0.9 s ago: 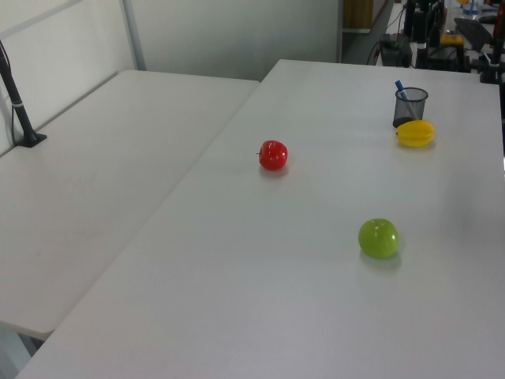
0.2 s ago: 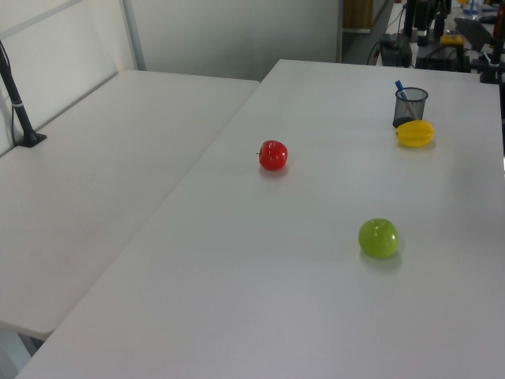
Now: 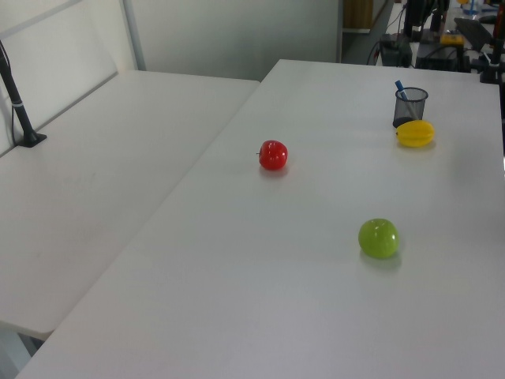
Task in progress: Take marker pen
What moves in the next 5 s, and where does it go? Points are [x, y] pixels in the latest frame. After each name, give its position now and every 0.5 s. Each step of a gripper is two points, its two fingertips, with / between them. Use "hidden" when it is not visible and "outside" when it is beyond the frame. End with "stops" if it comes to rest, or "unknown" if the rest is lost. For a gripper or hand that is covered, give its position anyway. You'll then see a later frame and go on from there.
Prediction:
blue and white marker pen: [408, 101] [408, 101] [408, 101] [408, 101] [408, 101] [408, 101] [408, 101] [405, 92] [417, 64] [437, 65] [437, 95]
gripper: [434, 30]/[417, 40] [425, 38]/[407, 48] [417, 50]/[403, 61] [407, 62]/[394, 72] [405, 72]/[395, 81] [403, 79]/[397, 85] [400, 82]/[396, 86] [397, 73]/[394, 75] [409, 37]/[406, 39] [425, 37]/[423, 39] [419, 72]/[418, 74]

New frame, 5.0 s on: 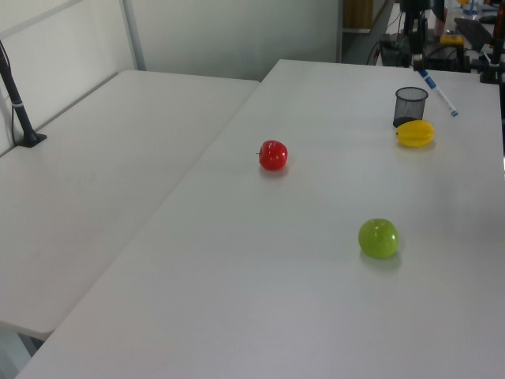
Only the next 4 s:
blue and white marker pen: [438, 92] [427, 130] [407, 161] [402, 176] [398, 184] [392, 189] stops
gripper: [420, 68]/[419, 70] [408, 104]/[407, 106] [385, 142]/[384, 145] [381, 155]/[379, 158] [373, 167]/[372, 171] [367, 170]/[364, 177] [366, 152]/[356, 170] [371, 112]/[359, 128] [403, 75]/[389, 89]

